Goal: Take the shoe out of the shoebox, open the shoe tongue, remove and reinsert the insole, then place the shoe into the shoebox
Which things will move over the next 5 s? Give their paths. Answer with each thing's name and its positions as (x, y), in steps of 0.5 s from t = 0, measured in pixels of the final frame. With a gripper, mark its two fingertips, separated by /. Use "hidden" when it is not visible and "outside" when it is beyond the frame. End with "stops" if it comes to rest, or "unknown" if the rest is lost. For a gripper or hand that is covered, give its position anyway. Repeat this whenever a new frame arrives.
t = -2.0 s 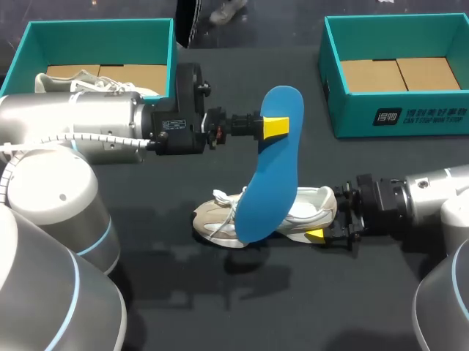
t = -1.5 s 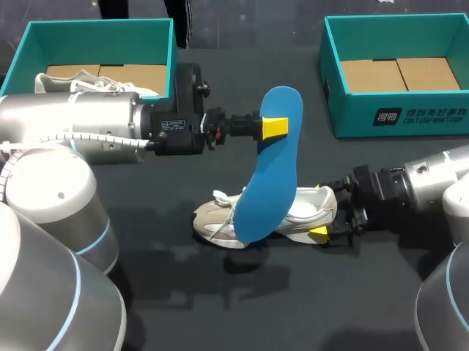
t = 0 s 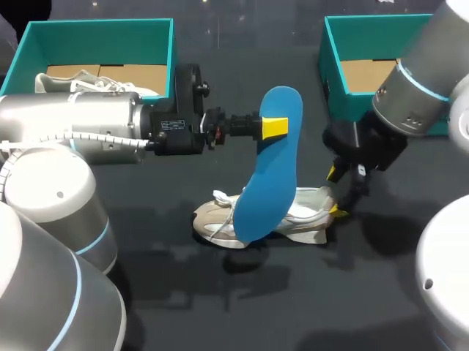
robot's right gripper: (333, 216)/(331, 185) (324, 212)/(323, 181) (318, 212)/(318, 180) (312, 199)/(310, 167) (305, 193)/(302, 161) (294, 195)/(291, 164) (286, 200)/(283, 170) (285, 206)/(283, 184) (283, 199)/(283, 197) (282, 192)/(282, 190) (285, 194)/(286, 192)

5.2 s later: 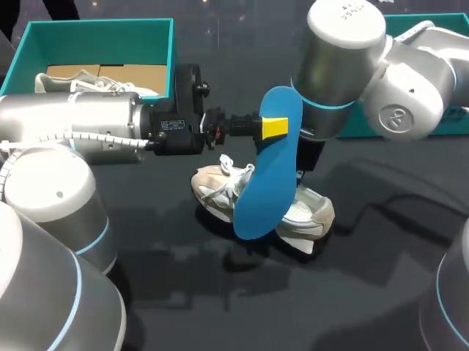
white and beige sneaker: (263, 207) (266, 206) (270, 205) (273, 205) (274, 207) stops
blue and black insole: (272, 165) (272, 165) (272, 164) (272, 165) (272, 165) (272, 165) (272, 165) (272, 165) (272, 165) (272, 164) (272, 137)
robot's left gripper: (287, 124)/(287, 125) (287, 124)/(287, 125) (286, 124)/(287, 125) (287, 124)/(287, 125) (287, 124)/(287, 125) (287, 124)/(287, 125) (286, 124)/(287, 125) (286, 124)/(287, 125) (286, 124)/(287, 125) (286, 124)/(286, 125) (284, 101)/(284, 103)
robot's right gripper: (287, 194)/(287, 193) (289, 202)/(290, 201) (292, 202)/(293, 202) (292, 207)/(294, 206) (296, 208)/(298, 208) (296, 211)/(298, 211) (293, 214)/(295, 214) (280, 213)/(303, 212) (283, 199)/(317, 198) (290, 180)/(321, 184) (315, 169)/(338, 176)

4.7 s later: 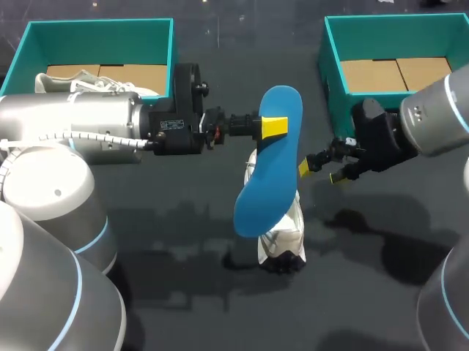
blue and black insole: (272, 164) (271, 119) (267, 95) (265, 91) (261, 90) (257, 91) (258, 96) (261, 103) (263, 108) (269, 122) (276, 117)
robot's left gripper: (287, 123)/(287, 124) (280, 86)/(280, 89) (272, 74)/(272, 78) (272, 80)/(271, 83) (268, 93)/(268, 96) (269, 108)/(269, 111) (272, 121)/(272, 122) (279, 131)/(279, 132) (280, 134)/(280, 135) (282, 150)/(282, 152) (291, 147)/(291, 148)
robot's right gripper: (300, 173)/(329, 179) (317, 170)/(340, 177) (317, 170)/(340, 177) (318, 170)/(340, 177) (321, 151)/(342, 161) (326, 137)/(344, 149) (325, 122)/(339, 138) (326, 111)/(337, 129) (326, 111)/(336, 129) (312, 104)/(323, 123) (301, 95)/(310, 115)

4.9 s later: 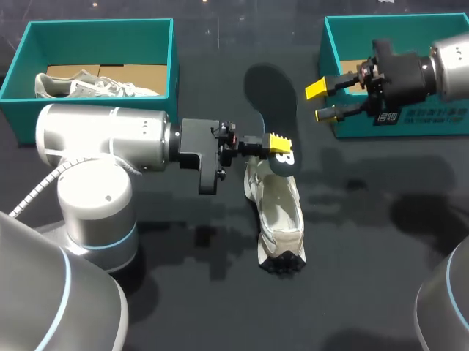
blue and black insole: (275, 118) (281, 114) (284, 113) (284, 114) (284, 118) (283, 117) (285, 127) (283, 135) stops
robot's left gripper: (289, 148)/(289, 149) (298, 144)/(297, 145) (303, 143)/(303, 144) (302, 146)/(302, 146) (302, 151)/(301, 151) (302, 150)/(300, 153) (274, 126)/(263, 147) (250, 117)/(232, 138) (238, 79)/(216, 103) (242, 62)/(213, 85) (268, 40)/(226, 60)
robot's right gripper: (305, 96)/(314, 115) (285, 95)/(295, 115) (285, 99)/(289, 111) (288, 106)/(291, 116) (285, 108)/(288, 116) (283, 112)/(284, 113) (286, 125)/(286, 126) (284, 132)/(285, 134) stops

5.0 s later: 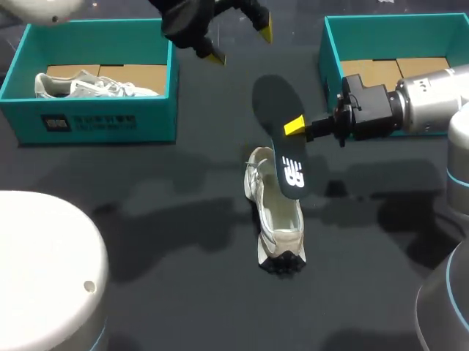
blue and black insole: (283, 135) (283, 135) (283, 135) (283, 135) (283, 135) (283, 135) (283, 135) (282, 134) (279, 133) (272, 134) (265, 134)
robot's left gripper: (268, 40)/(226, 60) (294, 47)/(245, 59) (303, 55)/(253, 57) (296, 50)/(246, 55) (268, 63)/(221, 76) (253, 73)/(212, 93) (237, 76)/(205, 101) (236, 100)/(211, 127) (233, 105)/(221, 136) (249, 106)/(247, 133) (259, 110)/(258, 124)
robot's right gripper: (284, 132)/(284, 133) (284, 132)/(284, 133) (284, 132)/(284, 134) (284, 132)/(284, 134) (284, 132)/(284, 134) (284, 132)/(284, 134) (284, 132)/(284, 134) (283, 129)/(283, 130) (283, 127)/(283, 129) (270, 129)/(270, 131) (265, 129)/(265, 130)

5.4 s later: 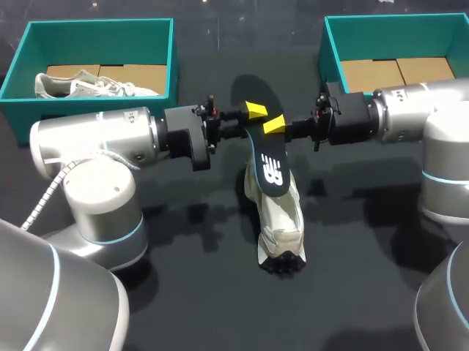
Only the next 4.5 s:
blue and black insole: (263, 135) (265, 137) (252, 145) (247, 156) (248, 169) (255, 177) (261, 185) (266, 191) stops
robot's left gripper: (266, 113)/(265, 123) (269, 119)/(269, 121) (260, 127)/(259, 129) (248, 135)/(248, 137) (248, 150)/(248, 153) (257, 165)/(257, 168) (259, 176)/(258, 179) (267, 192)/(266, 195) (267, 191)/(267, 194) (263, 196)/(263, 199)
robot's right gripper: (263, 130)/(263, 132) (265, 130)/(265, 134) (307, 133)/(305, 152) (322, 136)/(320, 157) (342, 148)/(345, 157) (347, 165)/(351, 164) (361, 179)/(365, 170) (362, 207)/(361, 183) (359, 213)/(356, 187) (345, 232)/(339, 201)

